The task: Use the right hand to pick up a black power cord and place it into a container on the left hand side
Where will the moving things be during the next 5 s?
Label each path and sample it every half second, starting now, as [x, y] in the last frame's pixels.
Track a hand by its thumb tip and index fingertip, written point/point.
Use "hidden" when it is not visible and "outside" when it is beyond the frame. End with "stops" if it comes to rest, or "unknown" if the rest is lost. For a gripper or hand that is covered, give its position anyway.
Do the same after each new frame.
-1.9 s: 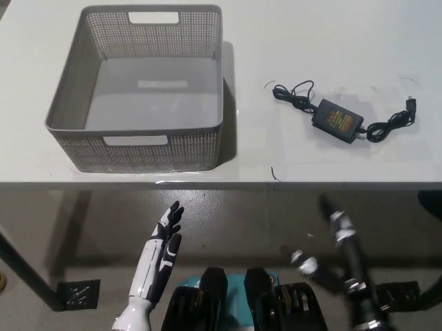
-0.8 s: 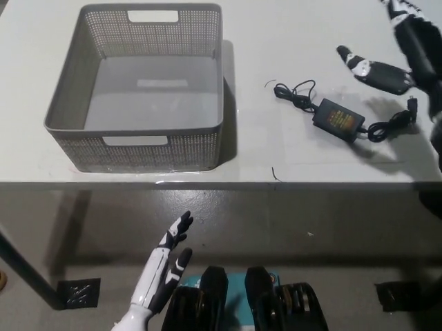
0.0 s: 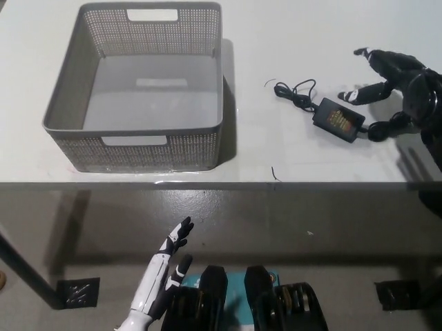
black power cord with adapter: [340, 119] [340, 119] [340, 119] [340, 119] [340, 116] [340, 116] [345, 107] [354, 99] [353, 7] hidden hidden
left hand: [189, 255]/[189, 217] [189, 252]/[189, 214] [189, 249]/[189, 211] [190, 244]/[190, 207] [189, 237]/[189, 200] [189, 232]/[189, 194] [188, 231]/[188, 193] [186, 228]/[186, 190] [186, 223]/[186, 185] [186, 226]/[187, 187] [191, 235]/[192, 198]
right hand: [339, 96]/[354, 52] [347, 117]/[362, 77] [333, 128]/[346, 90] [316, 125]/[329, 90] [312, 130]/[329, 96] [314, 135]/[331, 99] [332, 125]/[338, 91] [340, 113]/[352, 83] [330, 21]/[347, 0] outside [109, 0]/[121, 0]

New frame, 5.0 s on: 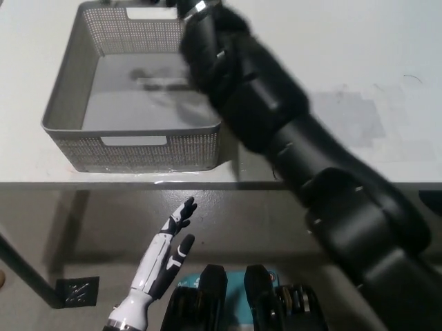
black power cord with adapter: hidden [100, 18] [113, 63] [124, 103] [131, 127] stops
left hand: [191, 235]/[192, 198] [200, 239]/[201, 201] [202, 236]/[204, 198] [204, 235]/[205, 197] [205, 235]/[207, 197] [207, 237]/[209, 198] [205, 237]/[206, 198] [204, 237]/[205, 197] [202, 230]/[202, 190] [199, 224]/[199, 184] [199, 221]/[198, 181]
right hand: [109, 0]/[121, 0] [76, 37]/[85, 0] [99, 84]/[108, 33] [106, 102]/[117, 45] [98, 78]/[117, 31] outside outside [376, 80]/[425, 6] [301, 192]/[330, 129] [265, 265]/[280, 213] [268, 259]/[282, 212]

